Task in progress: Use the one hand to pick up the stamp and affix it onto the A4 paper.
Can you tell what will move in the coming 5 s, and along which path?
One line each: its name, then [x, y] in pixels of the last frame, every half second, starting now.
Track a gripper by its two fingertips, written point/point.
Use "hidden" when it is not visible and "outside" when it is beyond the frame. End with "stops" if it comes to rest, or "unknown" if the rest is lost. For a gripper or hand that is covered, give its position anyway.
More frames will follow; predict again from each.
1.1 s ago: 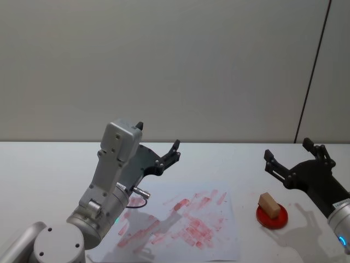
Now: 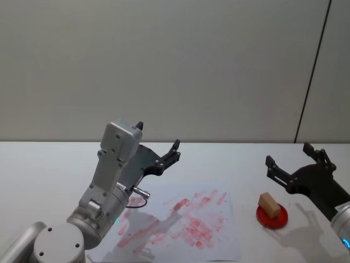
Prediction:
wooden block stamp: [269, 205] [269, 205] [269, 205] [269, 205] [270, 204] [271, 203] [272, 201] [256, 191] [232, 188] [219, 196] [215, 203]
robot's right gripper: [270, 160]/[305, 147] [274, 180]/[307, 166] [273, 196]/[304, 182] [262, 204]/[292, 189] [255, 209]/[284, 195] [260, 206]/[279, 198] [270, 201]/[276, 198] [256, 189]/[262, 186] [229, 187]/[235, 183] [215, 196]/[221, 192] [212, 203]/[218, 199]

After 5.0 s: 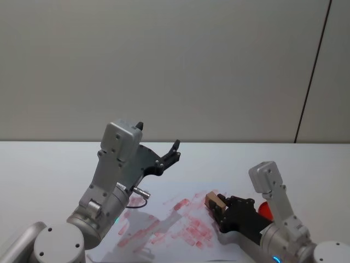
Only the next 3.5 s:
wooden block stamp: [215, 203] [216, 201] [216, 199] [220, 192] [239, 167] [257, 177] [272, 187] [276, 193]
robot's right gripper: [212, 203]/[218, 199] [211, 205]/[217, 201] [211, 207]/[217, 203] [215, 189]/[221, 185] [236, 166]/[242, 163] [258, 174]/[265, 171] [270, 187]/[277, 183] [273, 196]/[280, 193]

